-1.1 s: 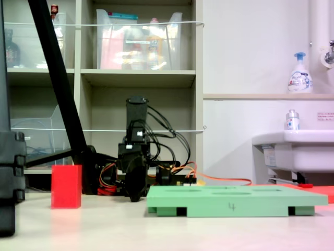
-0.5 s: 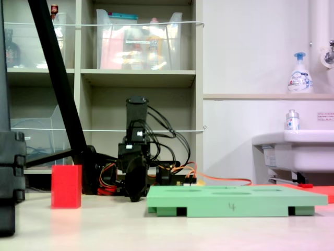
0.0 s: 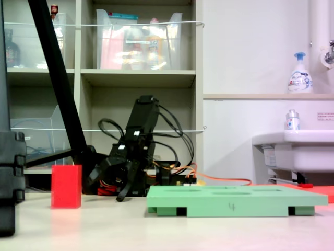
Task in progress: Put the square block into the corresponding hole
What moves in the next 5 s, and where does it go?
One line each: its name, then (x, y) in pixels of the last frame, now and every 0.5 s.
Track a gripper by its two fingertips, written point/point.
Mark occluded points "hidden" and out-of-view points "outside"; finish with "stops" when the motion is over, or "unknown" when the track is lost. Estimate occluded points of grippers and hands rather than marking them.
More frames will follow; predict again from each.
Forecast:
red square block: (66, 187) (66, 187) (66, 187) (66, 187) (66, 186) (89, 180) (144, 168) (200, 155) (233, 163) (243, 166) (249, 166)
black gripper: (87, 190)/(119, 200) (79, 153)/(115, 164) (58, 146)/(104, 163) (33, 166)/(93, 190) (35, 184)/(86, 194) (68, 183)/(105, 183) (126, 170)/(160, 169) (183, 156)/(215, 155) (217, 165)/(248, 163) (227, 169)/(258, 165) (233, 169)/(263, 165)

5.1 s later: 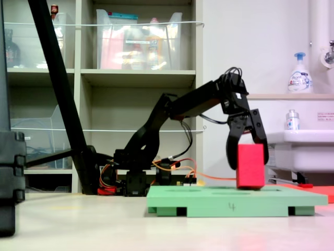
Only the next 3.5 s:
red square block: (250, 166) (261, 169) (265, 175) (266, 181) (266, 185) (265, 187) stops
black gripper: (234, 169)/(265, 165) (245, 173)/(275, 167) (249, 180)/(279, 174) (235, 151)/(265, 147) (196, 67)/(224, 67) (153, 33)/(169, 5) (131, 143)/(129, 92) (135, 201)/(137, 201)

